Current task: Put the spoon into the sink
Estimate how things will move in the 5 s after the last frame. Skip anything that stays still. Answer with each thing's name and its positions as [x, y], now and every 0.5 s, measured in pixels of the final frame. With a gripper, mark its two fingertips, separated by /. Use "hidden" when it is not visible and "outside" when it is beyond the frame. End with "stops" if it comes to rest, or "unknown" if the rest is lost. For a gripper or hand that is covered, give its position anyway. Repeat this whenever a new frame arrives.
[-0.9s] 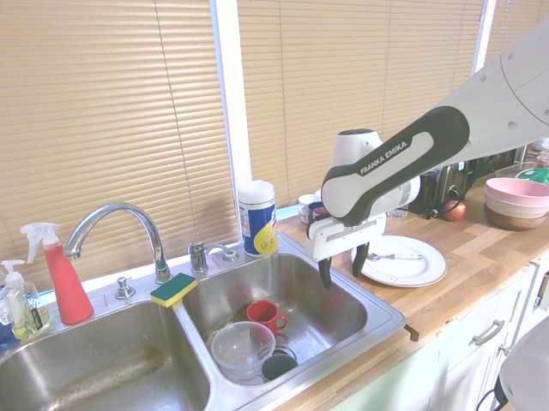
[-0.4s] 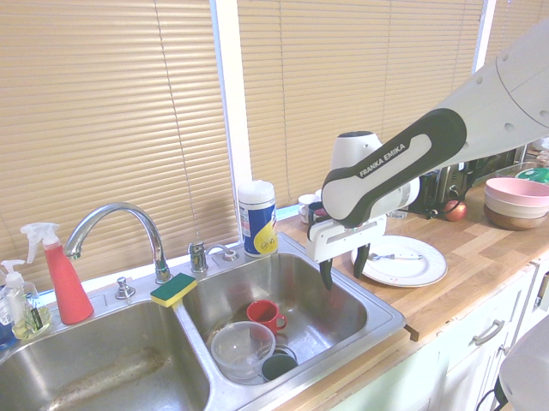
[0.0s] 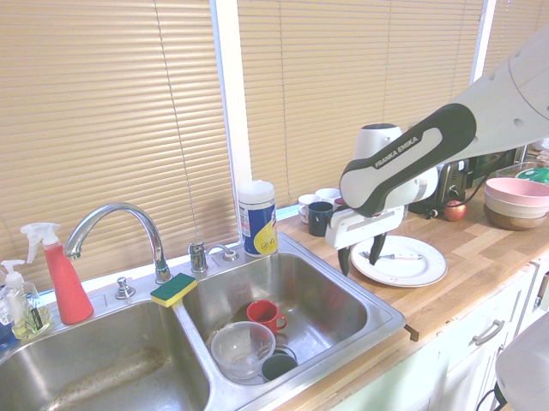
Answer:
metal spoon: [391, 256] [391, 256] [391, 256] [391, 256] [391, 256] [392, 256] [392, 255] [389, 252] [371, 238] [323, 249] [291, 275]
robot gripper: [346, 275]/[372, 265] [382, 255]/[404, 244] [398, 263]/[412, 248] [394, 261]/[405, 246] [394, 263]/[404, 249] [394, 262]/[401, 252] [395, 261]/[399, 255] [392, 257]/[394, 254] [374, 243]/[376, 240] [326, 255]/[329, 251] [294, 280]/[298, 276]

